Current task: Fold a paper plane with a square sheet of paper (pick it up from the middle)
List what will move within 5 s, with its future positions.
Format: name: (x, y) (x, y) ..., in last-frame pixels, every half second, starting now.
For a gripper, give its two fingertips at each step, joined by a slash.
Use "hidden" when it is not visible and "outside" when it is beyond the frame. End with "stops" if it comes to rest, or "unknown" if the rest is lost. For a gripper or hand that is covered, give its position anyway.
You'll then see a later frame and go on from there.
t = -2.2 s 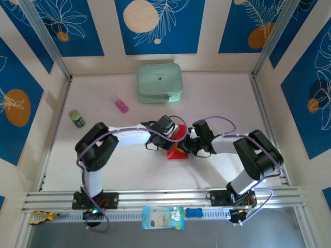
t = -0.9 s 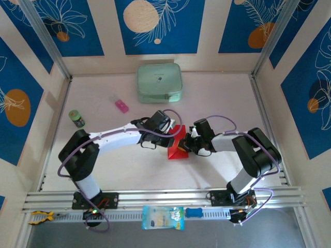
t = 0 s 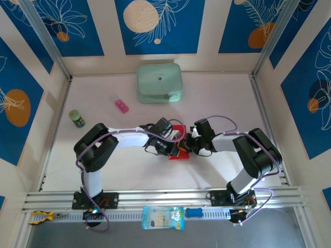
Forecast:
robot's left gripper: (177, 155)/(177, 155) (174, 158)/(175, 158) (170, 161)/(170, 161) (175, 154)/(175, 154) (172, 156)/(172, 156) (172, 156)/(172, 156) (172, 157)/(172, 157) (172, 157)/(172, 157) (172, 156)/(172, 156) (178, 151)/(179, 151) (175, 153)/(176, 153)
robot's right gripper: (180, 146)/(180, 146) (180, 146)/(180, 147) (180, 147)/(180, 147) (180, 147)/(180, 147) (181, 147)/(181, 147) (176, 150)/(176, 150) (184, 144)/(185, 144) (185, 139)/(185, 139) (181, 146)/(181, 146) stops

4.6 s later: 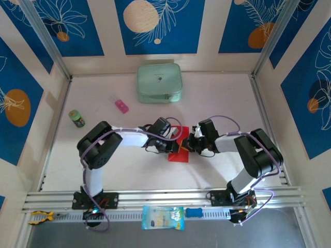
red paper sheet: (179, 144) (179, 144) (179, 144) (179, 144) (179, 144) (179, 144) (180, 144) (180, 144) (178, 148) (177, 150) (176, 150)
robot's left gripper: (178, 152)/(178, 152) (175, 153)/(177, 153) (179, 153)/(179, 153) (174, 157)/(175, 157) (171, 160)/(171, 160) (167, 162)/(167, 162) (174, 150)/(174, 150) (175, 152)/(175, 152) (174, 155)/(174, 155) (170, 153)/(172, 153) (170, 155)/(170, 156)
robot's right gripper: (182, 146)/(182, 146) (182, 146)/(182, 146) (182, 145)/(182, 145) (182, 146)/(182, 146) (182, 146)/(182, 146) (182, 146)/(182, 146) (183, 146)/(183, 146) (184, 145)/(184, 145) (191, 139)/(191, 139) (187, 149)/(190, 151) (183, 159)/(187, 162)

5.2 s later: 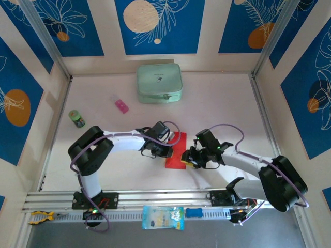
red paper sheet: (176, 150) (176, 150) (176, 149) (176, 149) (175, 149) (177, 147) (191, 137) (188, 138) (177, 141) (172, 142) (172, 142)
robot's left gripper: (170, 156)/(171, 156) (170, 156)/(170, 156) (170, 156)/(170, 156) (170, 156)/(170, 156) (170, 155)/(171, 155) (163, 149)/(167, 150) (144, 144)/(150, 144) (121, 142)/(129, 140) (112, 146)/(121, 142) (132, 149)/(141, 147) (155, 149)/(162, 147)
robot's right gripper: (182, 160)/(187, 163) (179, 159)/(184, 163) (176, 150)/(182, 154) (177, 146)/(182, 150) (179, 146)/(181, 147) (181, 145)/(182, 145) (188, 129)/(189, 129) (188, 133)/(189, 132) (164, 139)/(168, 138) (174, 133)/(178, 134) (179, 142)/(179, 142)

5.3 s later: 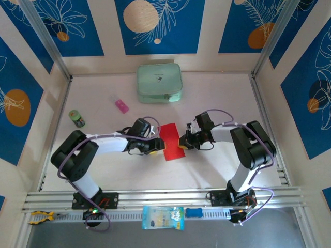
robot's left gripper: (157, 150)/(164, 148) (160, 149)/(166, 147) (161, 149)/(166, 147) (161, 149)/(166, 146) (165, 146)/(170, 144) (162, 145)/(168, 143) (162, 146)/(168, 144) (164, 146)/(169, 144) (167, 144)/(172, 142) (169, 142)/(174, 139) (169, 144)/(169, 144)

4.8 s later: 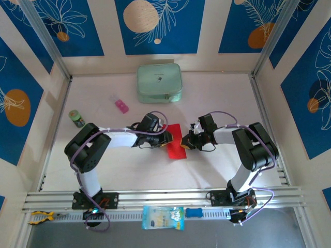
red paper sheet: (175, 142) (173, 143) (169, 143) stops
robot's left gripper: (169, 142)/(172, 141) (167, 144)/(167, 144) (164, 144)/(164, 144) (163, 144)/(163, 144) (163, 144)/(164, 144) (163, 144)/(163, 144) (163, 144)/(163, 144) (163, 144)/(163, 144) (158, 145)/(164, 141) (150, 138)/(156, 135) (160, 132)/(163, 131)
robot's right gripper: (181, 144)/(182, 145) (182, 138)/(186, 140) (168, 153)/(175, 150) (161, 164)/(167, 155) (163, 162)/(168, 155) (163, 158)/(167, 152) (164, 156)/(166, 153) (166, 156)/(167, 154) (167, 153)/(167, 153) (168, 153)/(168, 153) (165, 153)/(165, 153)

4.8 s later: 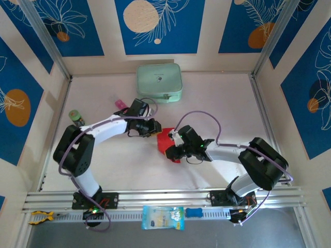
robot's left gripper: (158, 133)/(161, 131) (163, 135)/(165, 135) (163, 139)/(165, 139) stops
robot's right gripper: (166, 154)/(166, 153) (164, 152)/(164, 152) (166, 154)/(166, 154) (170, 151)/(170, 151) (171, 149)/(171, 149) stops

